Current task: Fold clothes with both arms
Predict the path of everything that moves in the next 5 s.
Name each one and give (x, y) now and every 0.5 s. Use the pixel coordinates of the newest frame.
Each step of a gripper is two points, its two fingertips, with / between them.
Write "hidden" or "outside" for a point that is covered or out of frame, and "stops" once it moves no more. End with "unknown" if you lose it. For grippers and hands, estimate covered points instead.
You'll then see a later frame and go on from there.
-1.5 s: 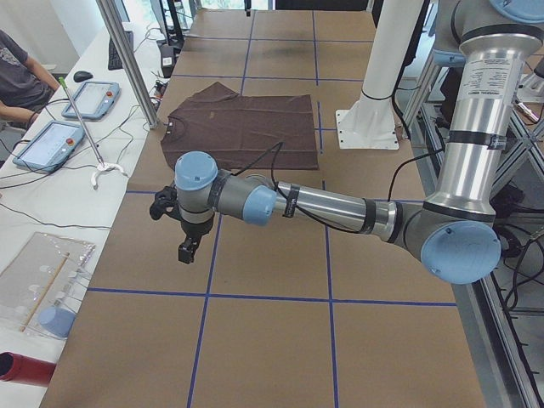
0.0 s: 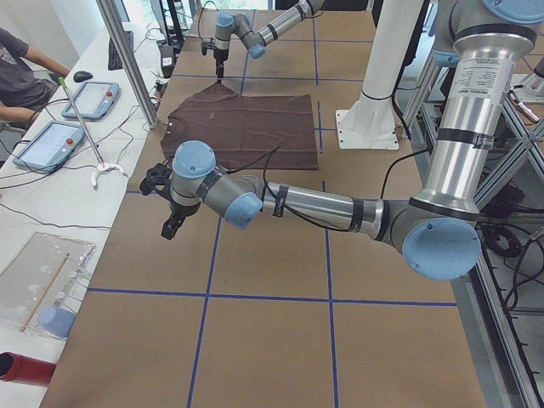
robot's left gripper: (171, 235)/(188, 211) (171, 234)/(188, 210) (171, 233)/(187, 209) (169, 232)/(186, 208) (168, 232)/(185, 208) (168, 231)/(185, 208) (168, 233)/(185, 209) (167, 232)/(184, 209) (175, 209)/(187, 185) (193, 183)/(198, 162) (191, 187)/(193, 168)
robot's right gripper: (219, 84)/(218, 76) (218, 86)/(217, 78) (219, 87)/(218, 79) (218, 87)/(218, 82) (216, 84)/(216, 84) (213, 83)/(213, 83) (216, 98)/(216, 98) (214, 107)/(214, 104) (215, 101)/(215, 93) (228, 76)/(227, 68) (230, 69)/(228, 62)

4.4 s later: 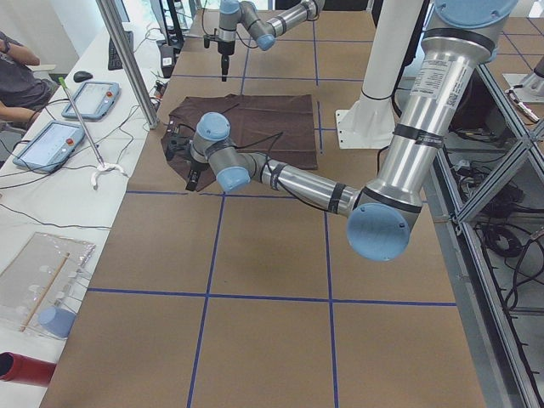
robot's left gripper: (189, 188)/(195, 166) (193, 183)/(195, 165) (193, 194)/(195, 176) (197, 194)/(198, 177) (197, 194)/(199, 177) (197, 194)/(199, 179) (196, 187)/(197, 184) (196, 178)/(196, 178) (196, 144)/(196, 143) (203, 134)/(203, 134) (212, 128)/(212, 120)
robot's right gripper: (224, 83)/(224, 75) (230, 69)/(228, 62) stops

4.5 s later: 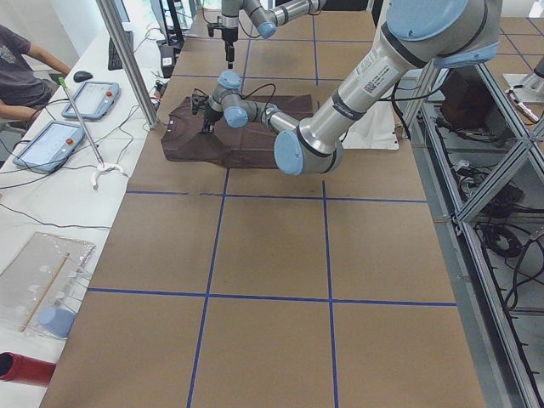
robot's left gripper: (203, 134)/(203, 134) (212, 128)/(212, 120) (234, 128)/(234, 110) (250, 123)/(250, 104) (253, 119)/(254, 100) (254, 117)/(254, 98) (254, 117)/(254, 98) (254, 116)/(254, 97) (254, 116)/(254, 97) (254, 117)/(254, 98) (270, 129)/(269, 111)
robot's right gripper: (231, 70)/(229, 63) (232, 71)/(230, 63) (248, 71)/(246, 64) (282, 88)/(281, 80) (300, 98)/(301, 89) (307, 101)/(309, 92) (309, 101)/(310, 92) (309, 101)/(310, 93) (310, 101)/(311, 96) (312, 98)/(312, 98) (309, 91)/(309, 91)

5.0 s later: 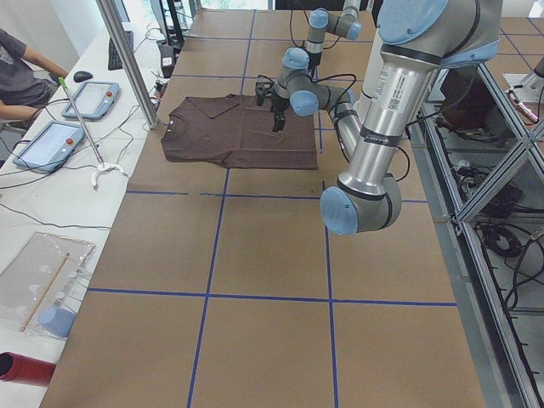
dark brown T-shirt: (241, 132) (241, 131) (242, 130) (243, 130) (243, 130) (244, 131) (244, 130) (247, 129) (260, 126) (270, 124) (260, 126)
robot's left gripper: (273, 131)/(271, 113) (312, 151)/(305, 135) (323, 168)/(313, 154) (321, 173)/(312, 161) (320, 173)/(312, 163) (318, 172)/(313, 165) (315, 167)/(314, 166) (317, 152)/(316, 152) (332, 140)/(332, 139) (341, 132)/(340, 131) (313, 124)/(313, 124)
robot's right gripper: (308, 91)/(308, 91) (305, 85)/(305, 85) (304, 84)/(304, 84) (303, 84)/(303, 84) (303, 84)/(303, 84) (302, 83)/(302, 83) (302, 83)/(302, 83) (305, 82)/(305, 82) (321, 72)/(321, 72) (330, 66)/(330, 65) (304, 69)/(304, 69)

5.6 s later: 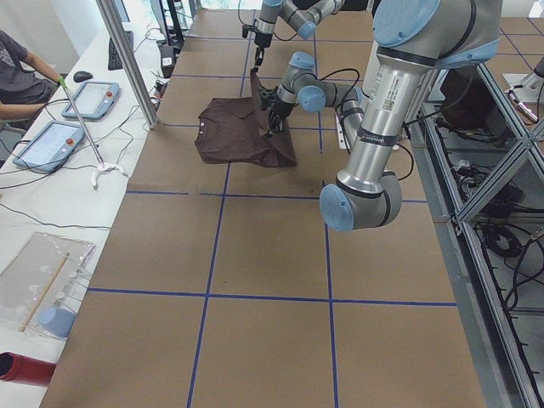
dark brown T-shirt: (248, 129) (241, 129) (238, 129) stops
robot's left gripper: (269, 137)/(269, 137) (239, 146)/(238, 145) (219, 151)/(219, 150) (213, 155)/(213, 155) (211, 154)/(210, 154) (209, 156)/(206, 144) (212, 147)/(209, 131) (215, 140)/(212, 124) (216, 138)/(212, 122) (216, 136)/(213, 120) (217, 134)/(214, 118)
robot's right gripper: (257, 73)/(257, 73) (233, 74)/(233, 73) (220, 79)/(220, 79) (215, 84)/(215, 84) (213, 84)/(213, 84) (215, 87)/(215, 83) (239, 90)/(239, 82) (256, 96)/(255, 88) (258, 99)/(258, 94) stops

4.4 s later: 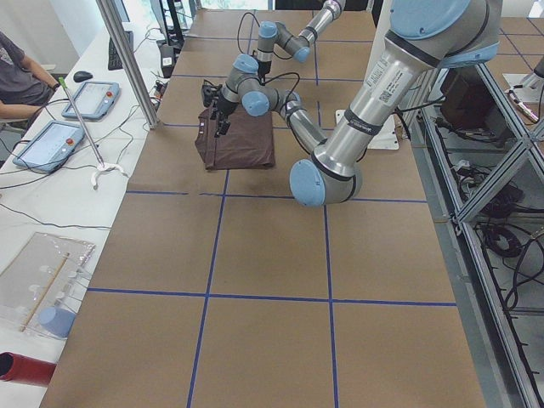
dark brown T-shirt: (237, 132) (237, 132) (237, 132) (240, 129) (248, 126) (262, 121) (276, 117) (284, 115) stops
robot's left gripper: (216, 137)/(212, 121) (217, 134)/(214, 118) (217, 133)/(214, 117) (217, 132)/(214, 116) (218, 130)/(214, 114) (219, 128)/(216, 112) (242, 131)/(238, 115) (282, 144)/(273, 130) (291, 150)/(281, 138) (294, 152)/(286, 141) (289, 148)/(288, 146)
robot's right gripper: (260, 99)/(260, 94) (262, 99)/(261, 94) (265, 99)/(264, 95) (267, 97)/(267, 97) (289, 89)/(289, 89) (326, 84)/(325, 84) (331, 82)/(328, 80) (306, 71)/(303, 68) (300, 69)/(297, 66) stops

